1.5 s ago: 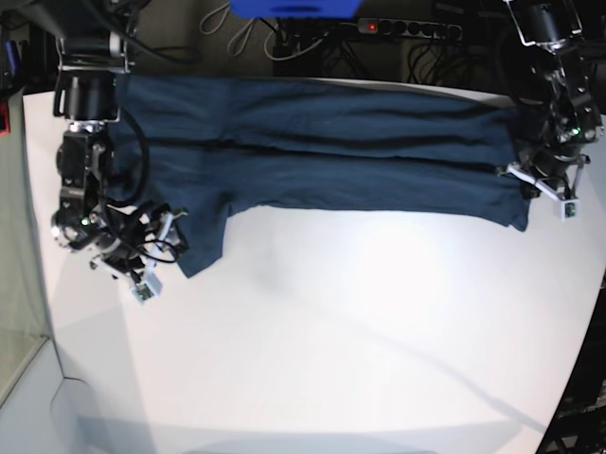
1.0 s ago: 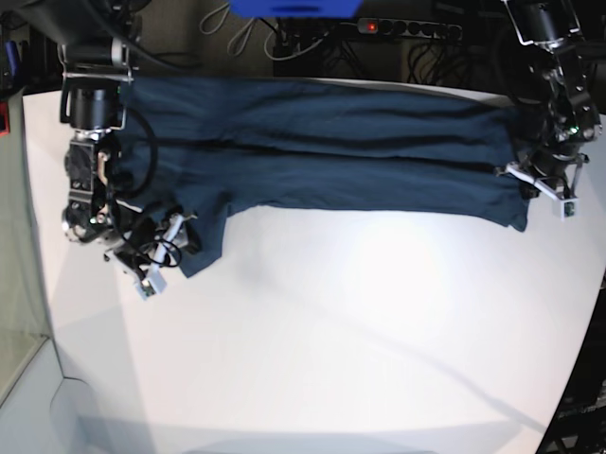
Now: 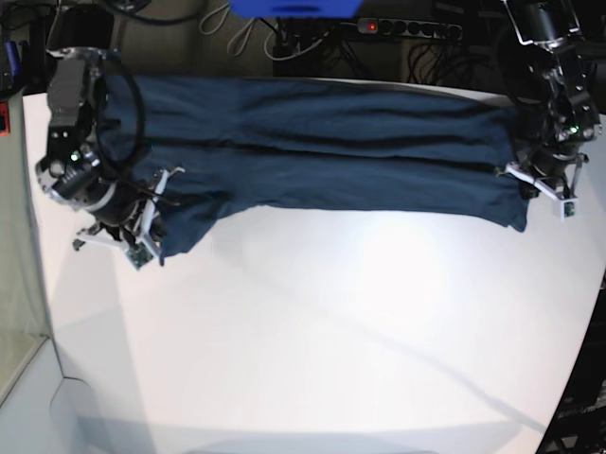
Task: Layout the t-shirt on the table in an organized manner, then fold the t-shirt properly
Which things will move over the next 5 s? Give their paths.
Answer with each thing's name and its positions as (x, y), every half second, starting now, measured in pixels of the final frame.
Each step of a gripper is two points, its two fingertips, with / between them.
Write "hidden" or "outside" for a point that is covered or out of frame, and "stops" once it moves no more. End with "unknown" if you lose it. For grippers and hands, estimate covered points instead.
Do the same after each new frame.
dark blue t-shirt: (295, 151) (296, 149) (297, 147) (297, 147) (297, 147) (297, 147) (296, 144) (303, 141) (305, 140) (308, 140) (312, 140)
robot's left gripper: (521, 193)/(520, 193) (522, 194)/(520, 194) (521, 194)/(520, 194) (522, 193)/(520, 193) (522, 193)/(520, 193) (533, 187)/(513, 190) (518, 183)/(498, 182) (555, 166)/(535, 169) (579, 174)/(559, 178) (540, 139)/(520, 143) (555, 140)/(534, 144)
robot's right gripper: (161, 238)/(160, 239) (116, 187)/(115, 188) (127, 158)/(125, 159) (132, 139)/(131, 139) (94, 133)/(93, 133) (145, 165)/(115, 176) (170, 156)/(142, 165) (171, 157)/(143, 166) (170, 157)/(142, 167) (183, 155)/(156, 167) (184, 156)/(157, 168)

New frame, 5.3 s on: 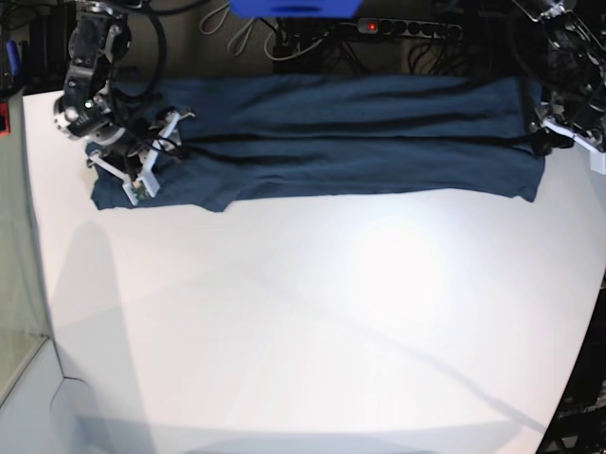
dark blue t-shirt: (312, 140) (312, 140) (312, 140) (315, 140) (317, 141) (316, 141) (314, 141) (314, 141) (314, 141) (317, 154) (321, 171)
robot's left gripper: (557, 147)/(537, 152) (552, 140)/(534, 146) (550, 141)/(532, 148) (559, 139)/(541, 146) (570, 156)/(554, 164) (556, 144)/(539, 153) (546, 147)/(530, 156) (546, 145)/(530, 154) (526, 146)/(524, 147) (542, 175)/(540, 175) (534, 234)/(531, 234)
robot's right gripper: (184, 156)/(157, 168) (184, 156)/(157, 168) (185, 156)/(157, 168) (187, 157)/(159, 169) (189, 159)/(162, 171) (190, 159)/(163, 171) (190, 159)/(163, 171) (190, 160)/(163, 171) (189, 160)/(162, 172) (189, 162)/(162, 173) (191, 175)/(164, 186)

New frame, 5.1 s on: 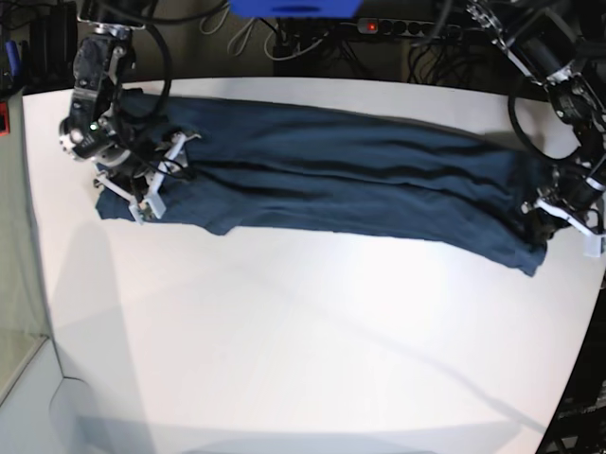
dark blue t-shirt: (322, 174) (307, 172) (276, 169) (271, 169) stops
robot's left gripper: (533, 241)/(530, 241) (477, 242)/(474, 242) (370, 230)/(366, 229) (335, 200)/(331, 199) (327, 209)/(323, 208) (316, 210)/(299, 204) (348, 236)/(327, 232) (348, 220)/(335, 217) (322, 233)/(310, 231) (384, 286)/(371, 286) (436, 216)/(425, 218)
robot's right gripper: (192, 179)/(164, 190) (193, 179)/(165, 190) (193, 179)/(165, 191) (193, 179)/(165, 190) (193, 179)/(166, 190) (193, 179)/(166, 190) (193, 179)/(166, 190) (193, 179)/(166, 190) (193, 178)/(166, 190) (185, 197)/(156, 210) (147, 200)/(110, 207)

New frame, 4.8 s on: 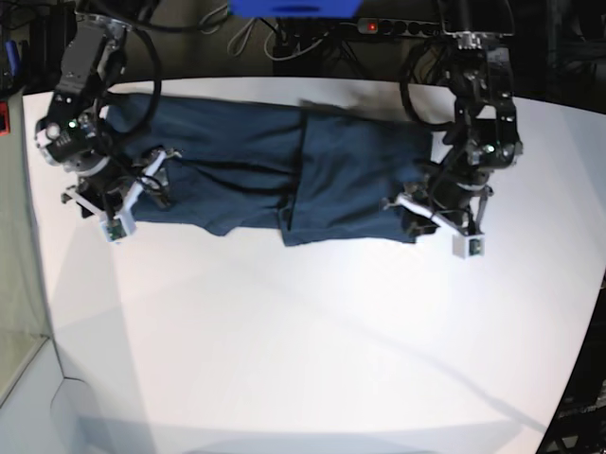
dark blue t-shirt: (267, 169) (267, 169) (267, 170) (272, 173) (276, 168) (292, 177) (309, 178) (326, 180) (343, 182) (346, 182) (351, 182)
robot's left gripper: (419, 231)/(408, 233) (439, 213)/(428, 215) (437, 202)/(426, 205) (432, 195)/(422, 197) (432, 196)/(422, 199) (432, 195)/(422, 197) (431, 195)/(421, 197) (427, 194)/(417, 196) stops
robot's right gripper: (165, 201)/(129, 213) (134, 185)/(100, 189) (142, 179)/(109, 182) (144, 183)/(135, 183) (143, 190)/(138, 191) (215, 214)/(211, 218) (327, 235)/(322, 240) (371, 218)/(368, 223) (394, 233)/(391, 239) (404, 233)/(401, 238) (432, 202)/(423, 220)

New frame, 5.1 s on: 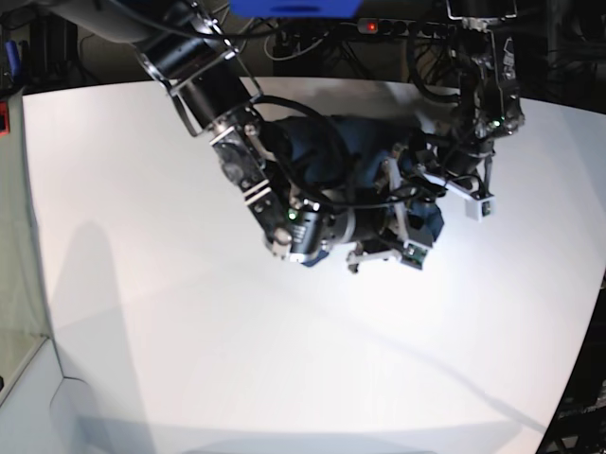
dark blue t-shirt: (352, 182) (353, 178) (354, 174) (353, 172) (351, 174) (339, 180) (313, 185) (287, 184) (272, 189) (275, 202) (283, 211)
robot's left gripper: (426, 192)/(417, 194) (461, 176)/(451, 178) (503, 187)/(495, 192) (477, 173)/(444, 191) (425, 179)/(387, 199) (387, 190)/(354, 209) (345, 202)/(335, 204) (319, 241)/(309, 230) (252, 225)/(250, 211) (265, 247)/(259, 220) (284, 260)/(275, 233)
robot's right gripper: (433, 201)/(422, 224) (386, 247)/(369, 270) (373, 195)/(357, 217) (325, 206)/(308, 227) (324, 206)/(307, 226) (318, 207)/(301, 228) (208, 248)/(185, 262) (128, 203)/(105, 211) (102, 158)/(80, 162) (106, 147)/(84, 151) (110, 139)/(88, 143)

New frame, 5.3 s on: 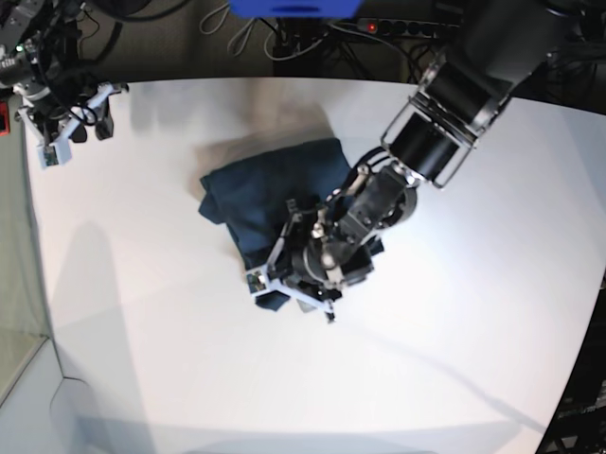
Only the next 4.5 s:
robot's left gripper: (299, 280)/(288, 246) (312, 332)/(294, 277) (491, 297)/(453, 269) (535, 170)/(518, 161) (524, 156)/(506, 147) (524, 175)/(506, 166) (452, 180)/(435, 173) (400, 228)/(383, 223) (366, 245)/(349, 241) (372, 254)/(355, 250)
robot's right gripper: (110, 136)/(87, 140) (111, 130)/(89, 134) (180, 170)/(165, 177) (308, 192)/(304, 195) (324, 162)/(321, 165) (311, 160)/(308, 163) (208, 215)/(204, 217) (195, 186)/(192, 187) (237, 163)/(234, 165) (231, 155)/(227, 157)

